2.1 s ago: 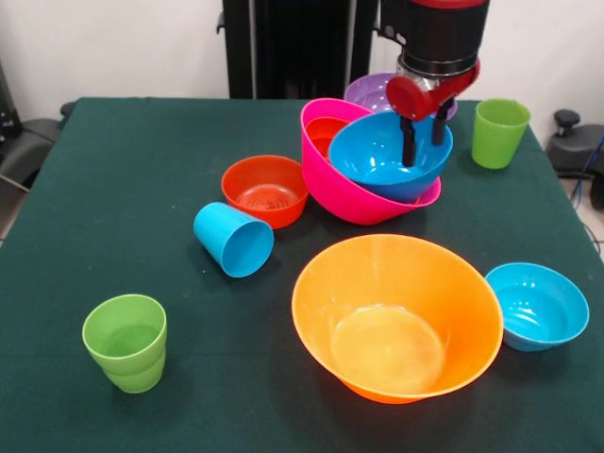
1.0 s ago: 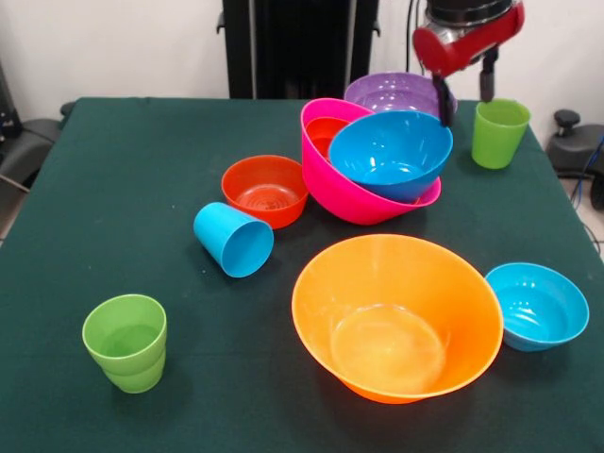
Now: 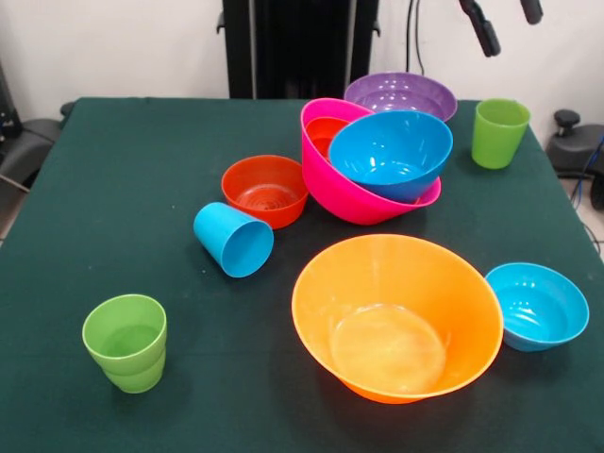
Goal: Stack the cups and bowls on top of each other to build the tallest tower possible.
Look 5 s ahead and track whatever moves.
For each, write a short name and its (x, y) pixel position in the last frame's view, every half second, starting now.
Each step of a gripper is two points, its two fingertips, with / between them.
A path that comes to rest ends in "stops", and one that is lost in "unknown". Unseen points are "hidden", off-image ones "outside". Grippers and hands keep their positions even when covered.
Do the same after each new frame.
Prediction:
gripper: (536, 20)/(504, 45) (520, 35)/(492, 58) (505, 37)/(480, 59) outside/(491, 20) (515, 2)/(493, 20) (537, 87)/(536, 98) (530, 113)/(528, 123) (485, 126)/(478, 137) (479, 132)/(473, 142) (491, 134)/(485, 144) (469, 147)/(463, 156)

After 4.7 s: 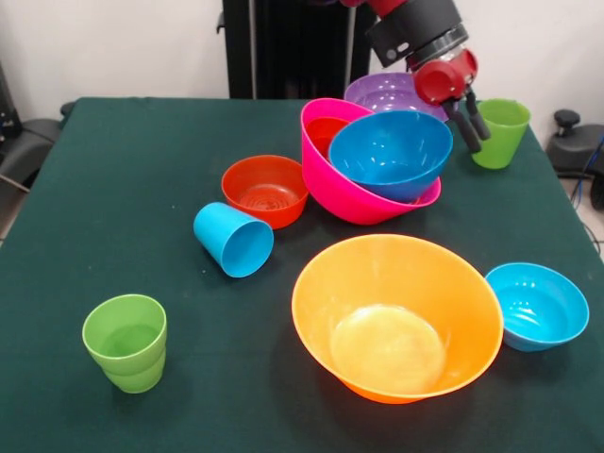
large blue bowl: (391, 156) (388, 152) (384, 154) (382, 155) (382, 155) (382, 155) (382, 155) (382, 155) (382, 155) (365, 151) (364, 149)
large pink bowl: (368, 162) (366, 161) (364, 161) (362, 160) (362, 160) (362, 160) (362, 160) (362, 160) (362, 160) (355, 157) (354, 155)
small red bowl: (343, 150) (341, 149) (339, 149) (337, 148) (337, 148) (337, 148) (337, 148) (337, 148) (337, 148) (329, 145) (328, 145)
gripper: (488, 135)/(482, 145) (470, 146)/(465, 156) (457, 161)/(448, 172) (457, 161)/(452, 172) (454, 162)/(453, 172) (464, 171)/(454, 183) (512, 170)/(501, 180) (560, 158)/(548, 166) (500, 186)/(487, 195) (448, 207)/(438, 218) (432, 211)/(421, 221)

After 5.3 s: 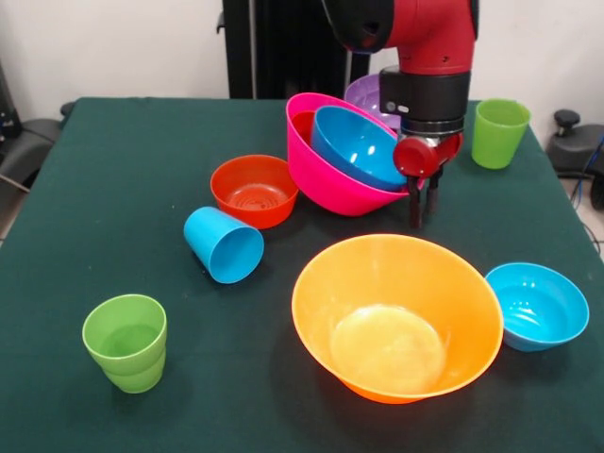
gripper: (431, 212)/(419, 223) (440, 216)/(428, 226) (464, 218)/(456, 226) (457, 224)/(447, 229) (438, 248)/(421, 246) (409, 264)/(394, 261) (414, 269)/(404, 269) (406, 275)/(397, 277) (404, 277)/(391, 280) (438, 273)/(424, 275) (482, 260)/(474, 261)

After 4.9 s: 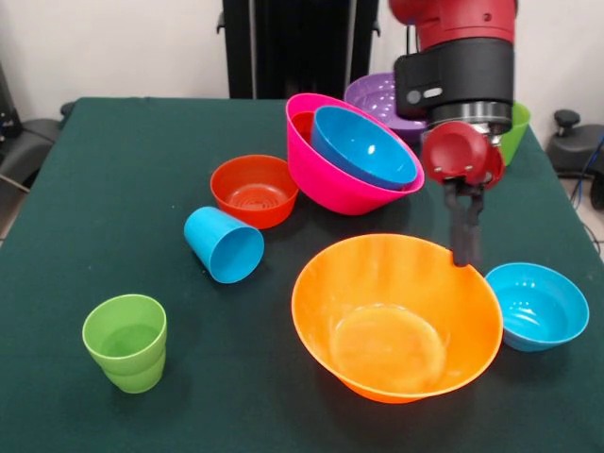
large orange bowl: (397, 318) (397, 318) (397, 318) (397, 318) (397, 318) (399, 315) (401, 313) (397, 306) (388, 289) (391, 281) (391, 281)
gripper: (485, 259)/(477, 260) (497, 256)/(492, 257) (461, 249)/(455, 248) (447, 244)/(442, 242) (427, 259)/(422, 261) (404, 264)/(398, 269) (402, 272)/(387, 278) (379, 245)/(349, 257) (470, 224)/(442, 240) (543, 202)/(519, 221) (569, 196)/(547, 214)

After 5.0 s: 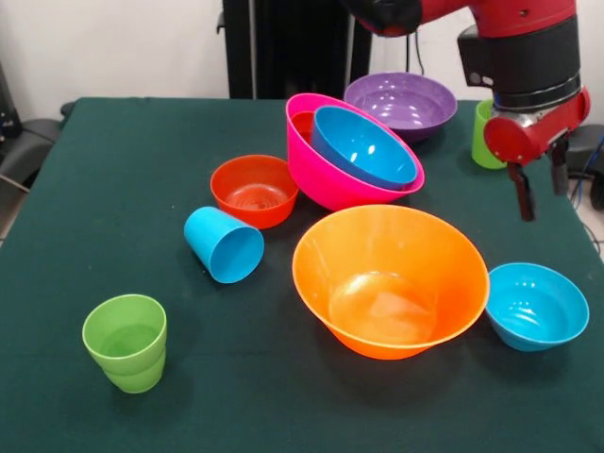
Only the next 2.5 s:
gripper: (563, 195)/(540, 214) (569, 209)/(555, 224) (548, 220)/(548, 229) (499, 232)/(488, 243) (439, 241)/(413, 252) (506, 224)/(482, 236)

